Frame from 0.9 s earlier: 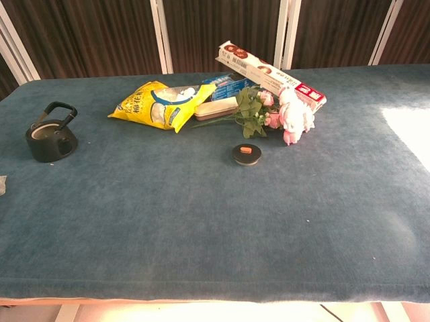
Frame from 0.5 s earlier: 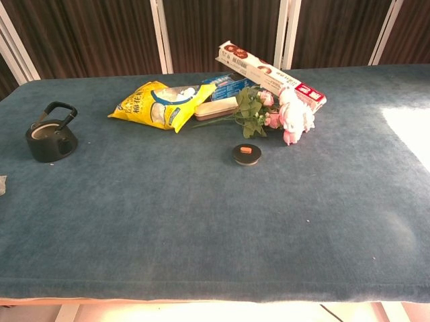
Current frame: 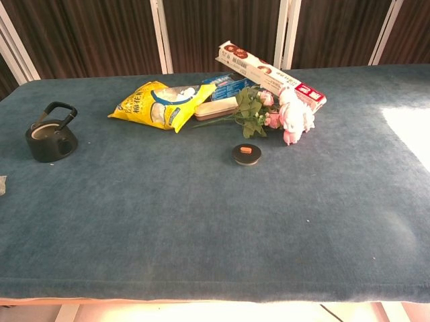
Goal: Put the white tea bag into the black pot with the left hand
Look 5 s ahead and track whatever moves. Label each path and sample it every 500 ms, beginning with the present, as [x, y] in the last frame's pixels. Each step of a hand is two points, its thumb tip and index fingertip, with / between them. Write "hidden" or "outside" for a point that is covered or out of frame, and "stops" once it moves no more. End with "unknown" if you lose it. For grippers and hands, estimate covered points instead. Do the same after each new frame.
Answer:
white tea bag: [1, 185] [1, 185] [8, 179] [44, 149] [24, 132] [42, 118] [44, 126] [43, 131] stops
left black robot hand: outside outside outside outside [1, 46]/[0, 42] [11, 47]/[9, 43] [19, 79]/[17, 75] [26, 126]/[26, 121] [27, 159]/[41, 124] [24, 152]/[43, 119] [22, 146]/[41, 130]

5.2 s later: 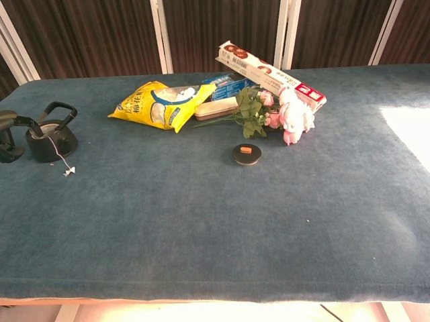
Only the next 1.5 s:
left black robot hand: [23, 150]/[41, 135] [23, 150]/[39, 129] [15, 125]/[35, 97] outside

